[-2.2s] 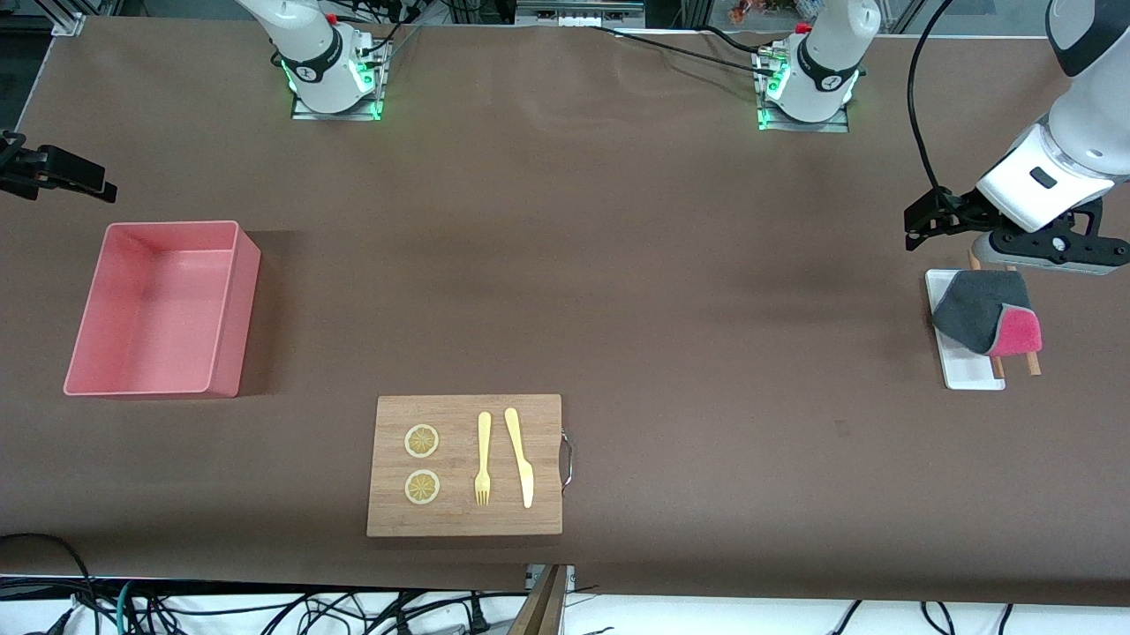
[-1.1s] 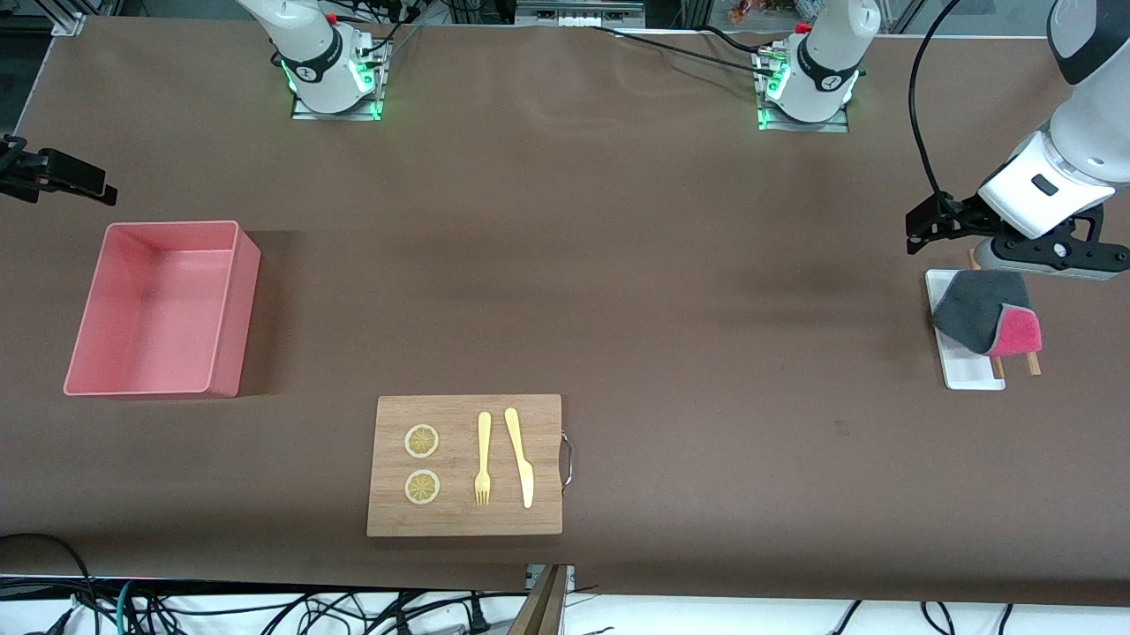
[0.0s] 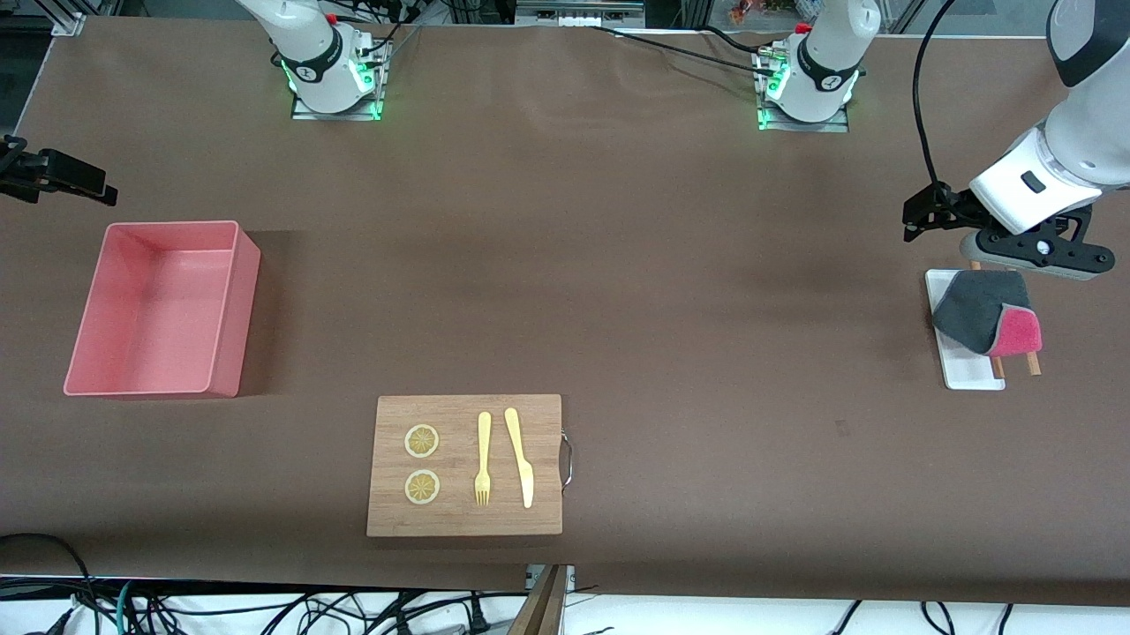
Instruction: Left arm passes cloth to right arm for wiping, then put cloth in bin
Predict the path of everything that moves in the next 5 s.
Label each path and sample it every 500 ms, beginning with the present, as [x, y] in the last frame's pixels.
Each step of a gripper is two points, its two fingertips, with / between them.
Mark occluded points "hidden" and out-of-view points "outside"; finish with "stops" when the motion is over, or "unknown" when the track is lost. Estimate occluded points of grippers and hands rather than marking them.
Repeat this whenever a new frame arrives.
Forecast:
grey and pink cloth: [987, 312] [987, 312] [987, 312] [987, 312] [987, 312] [987, 312] [987, 314] [989, 317] [988, 316] [986, 314] [959, 326]
robot's left gripper: [907, 238]/[977, 251] [936, 232]/[1002, 260] [1005, 262]/[1057, 307] [1006, 287]/[1047, 333] [998, 290]/[1029, 327] [995, 295]/[1020, 327] [997, 303]/[1021, 332] [1003, 314]/[1012, 326] [1006, 313]/[1007, 315] [1013, 306]/[1013, 307] [1031, 305]/[1031, 305]

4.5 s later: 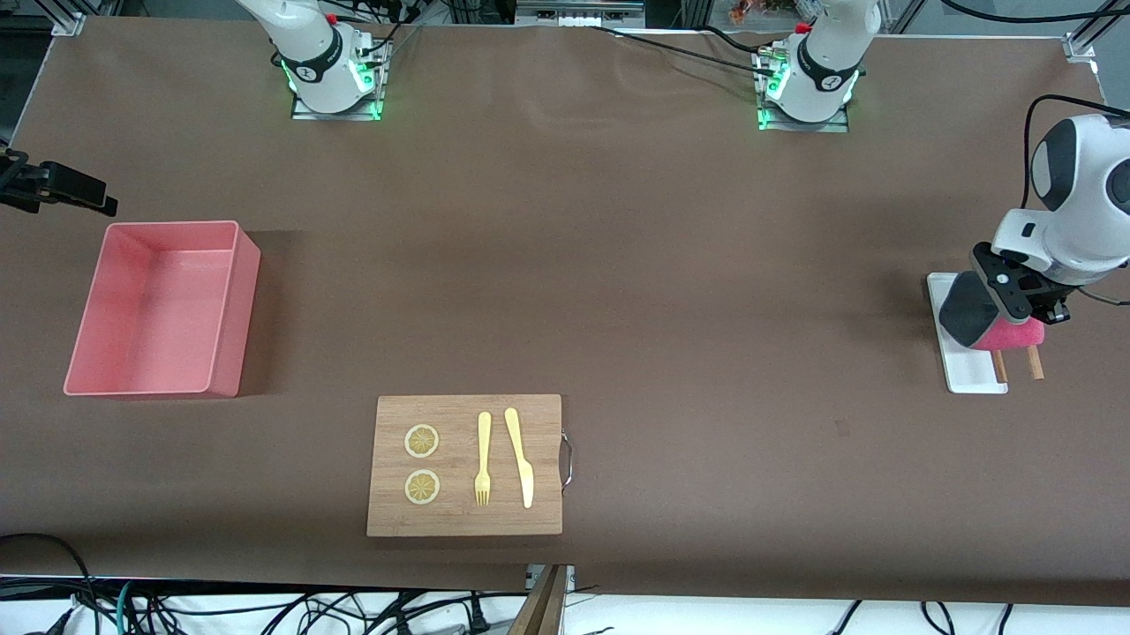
grey and pink cloth: [987, 314] [960, 326] [928, 335] [820, 317] [717, 302] [618, 287] [554, 255] [524, 222] [524, 226] [521, 216] [520, 211]
robot's left gripper: [1012, 306]/[1013, 307] [1030, 305]/[1031, 306] [985, 283]/[986, 283] [870, 266]/[871, 267] [737, 238]/[737, 238] [610, 228]/[611, 228] [542, 203]/[543, 204] [506, 168]/[507, 169] [496, 157]/[497, 158] stops
robot's right gripper: [40, 205]/[112, 209] [40, 207]/[112, 210] [41, 214]/[112, 217] [79, 240]/[146, 242] [139, 273]/[203, 272] [252, 298]/[311, 306] [343, 309]/[393, 328] [417, 316]/[461, 339] [458, 298]/[506, 317] [478, 269]/[521, 286] [502, 260]/[510, 264]

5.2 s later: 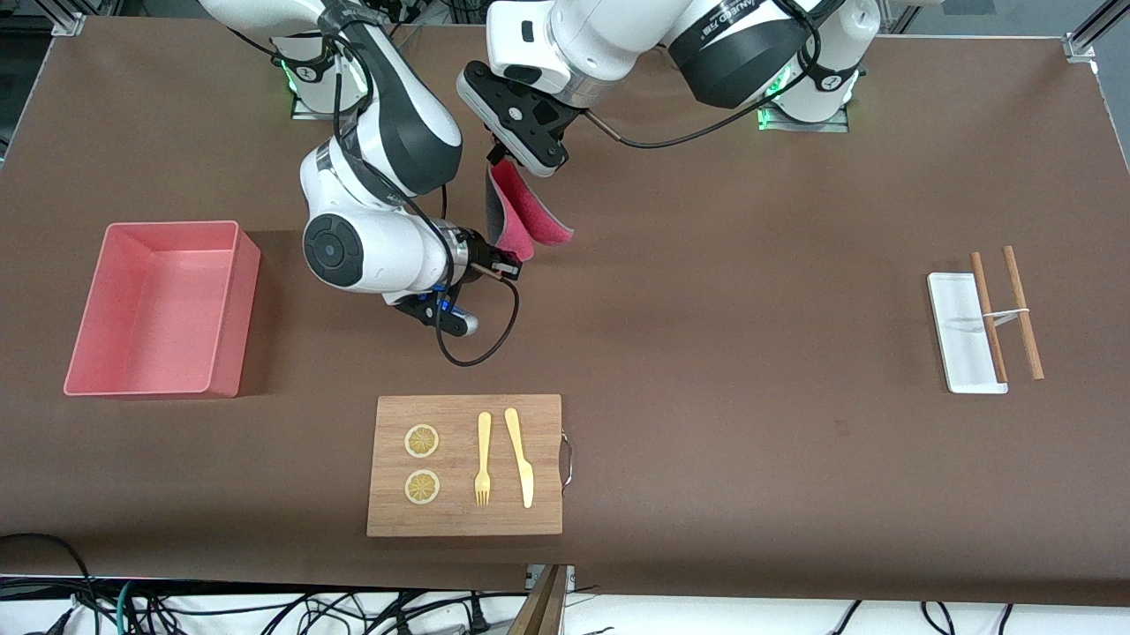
grey and pink cloth: [521, 210] [502, 256] [432, 287] [375, 303] [346, 301] [339, 302] [350, 304] [367, 310] [434, 308] [502, 305] [521, 305]
robot's left gripper: [496, 156]/[496, 157] [486, 144]/[507, 167] [533, 125]/[584, 175] [694, 152]/[757, 186] [793, 195]/[853, 236] [889, 251]/[961, 269] [892, 222]/[966, 226] [911, 238]/[983, 238] [903, 245]/[975, 246] stops
robot's right gripper: [509, 258]/[510, 259] [489, 272]/[490, 272] [414, 280]/[415, 280] [350, 277]/[351, 277] [300, 271]/[301, 271] [317, 288]/[318, 288] [366, 307]/[367, 307] [421, 316]/[422, 316] [491, 310]/[492, 310] [548, 300]/[549, 301] [552, 284]/[553, 285]

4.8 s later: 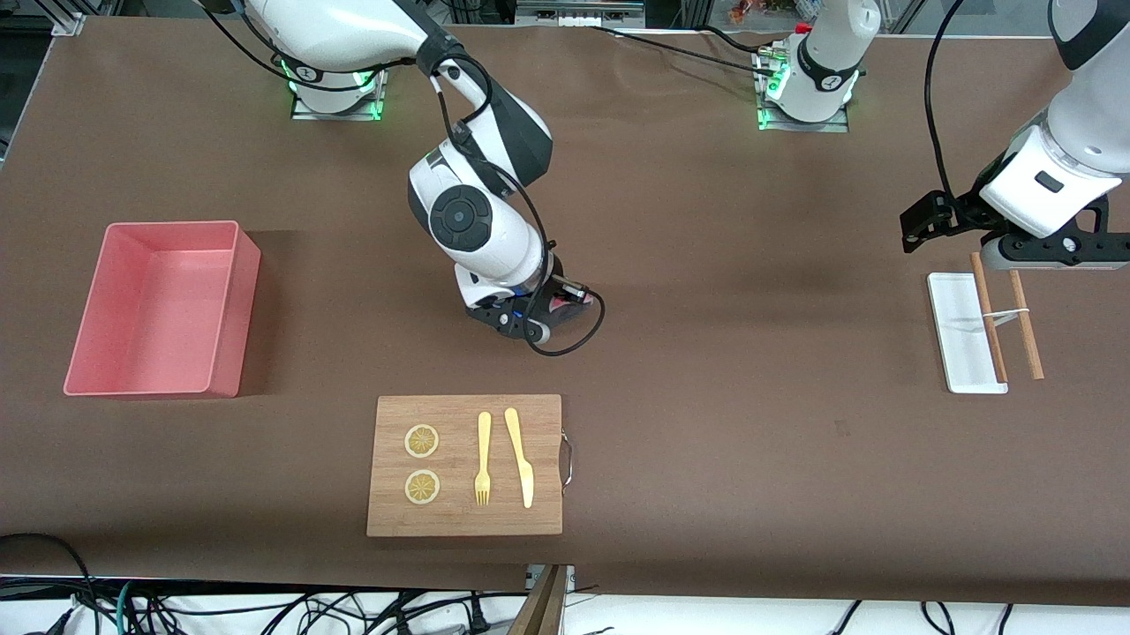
grey and pink cloth: [539, 303] [501, 307] [463, 311] [416, 317] [364, 324] [293, 312] [208, 290] [124, 267] [132, 272] [162, 283] [185, 290]
robot's right gripper: [563, 296]/[564, 296] [521, 274]/[522, 275] [435, 295]/[436, 295] [358, 311]/[359, 311] [303, 315]/[304, 315] [251, 301]/[252, 301] [179, 267]/[180, 267] [64, 237]/[65, 237] [75, 243]/[76, 243] [120, 266]/[121, 265] [154, 285]/[154, 285]

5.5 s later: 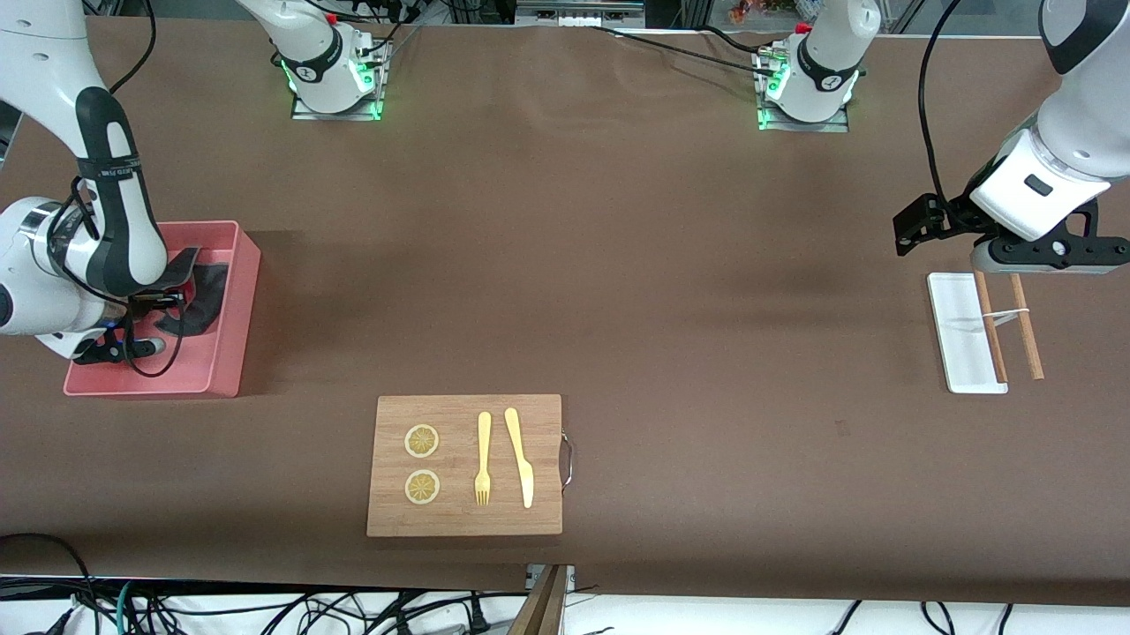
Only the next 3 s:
robot's right gripper: [175, 300]/[177, 300] [128, 309]/[164, 306] [84, 282]/[142, 274] [29, 252]/[100, 238] outside/[68, 215] [46, 200]/[117, 203] [56, 197]/[127, 200]

